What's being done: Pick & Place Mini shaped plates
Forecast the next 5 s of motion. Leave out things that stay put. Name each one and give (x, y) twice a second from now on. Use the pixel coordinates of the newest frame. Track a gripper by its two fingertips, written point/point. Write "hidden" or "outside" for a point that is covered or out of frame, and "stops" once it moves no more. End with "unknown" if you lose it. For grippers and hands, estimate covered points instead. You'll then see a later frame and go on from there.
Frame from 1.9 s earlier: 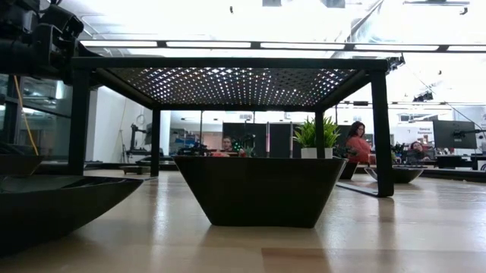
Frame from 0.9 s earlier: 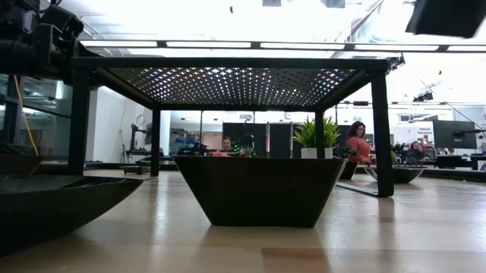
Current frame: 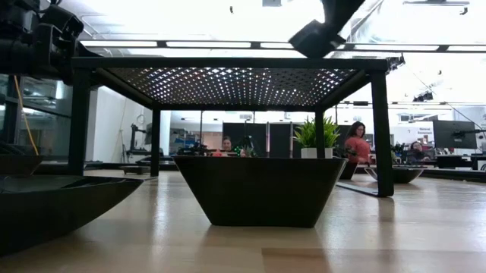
small black square dish: (316, 39) (298, 38) (302, 43) (293, 49) (294, 52) (293, 56) (293, 60) (293, 62) (293, 63) (293, 66) (293, 68)
robot's right gripper: (330, 42)/(329, 42) (316, 42)/(316, 42) (320, 48)/(320, 47) (308, 55)/(307, 54) (310, 61)/(309, 60) (308, 65)/(307, 65) (311, 68)/(309, 67) (311, 69)/(310, 68) (311, 71)/(308, 69) (315, 72)/(304, 67) (314, 69)/(299, 62)

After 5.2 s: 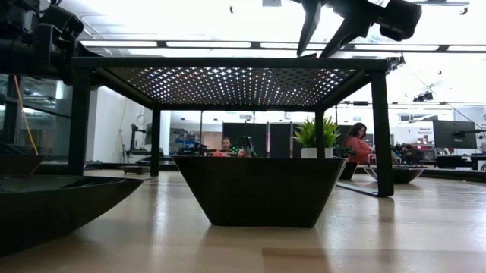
robot's right gripper: (315, 65)/(298, 57) (328, 57)/(311, 50) (362, 54)/(346, 55) (369, 59)/(366, 67) (377, 70)/(386, 73) (399, 78)/(409, 79) (405, 131)/(421, 132) (408, 158)/(425, 159) (405, 170)/(420, 170) (404, 175)/(417, 176) (408, 175)/(412, 175)

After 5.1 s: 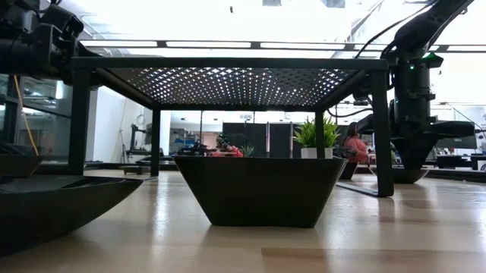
shallow black curved dish: (399, 175) (398, 168) (396, 160) (381, 125) (362, 95) (325, 82) (285, 74) (252, 76) (237, 79) (230, 83) (229, 83)
robot's right gripper: (409, 175)/(411, 175) (406, 168)/(407, 168) (407, 150)/(407, 150) (395, 124)/(395, 124) (375, 88)/(375, 88) (339, 66)/(339, 66) (295, 66)/(295, 66) (259, 71)/(259, 71) (257, 74)/(257, 74) (251, 83)/(251, 83) (250, 82)/(250, 82)

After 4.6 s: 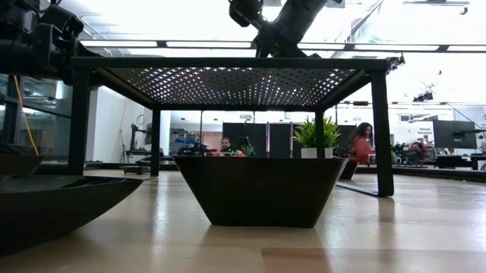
robot's right gripper: (250, 83)/(250, 83) (250, 82)/(250, 82) (246, 78)/(254, 84) (273, 54)/(284, 63) (366, 7)/(376, 20) outside outside outside outside outside outside

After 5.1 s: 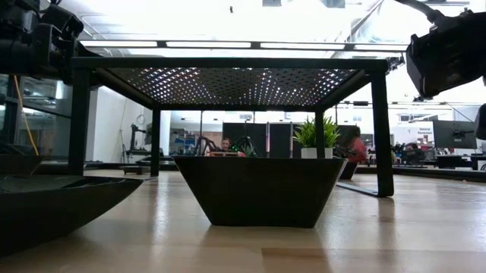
robot's right gripper: outside outside outside outside outside outside outside outside outside outside (267, 32)/(267, 32)

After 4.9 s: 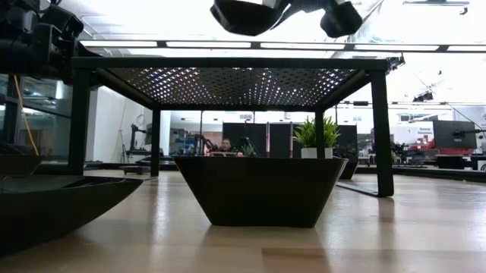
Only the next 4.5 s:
small black rounded dish: (245, 17) (236, 49) (231, 62) (230, 65) (229, 68) (229, 71) stops
robot's right gripper: (269, 26)/(269, 26) (261, 53)/(261, 53) (256, 66)/(256, 66) (251, 72)/(251, 72) (249, 73)/(250, 74) (249, 74)/(251, 75) (247, 72)/(253, 77) (248, 65)/(257, 74) (269, 50)/(279, 59) (333, 74)/(344, 80)

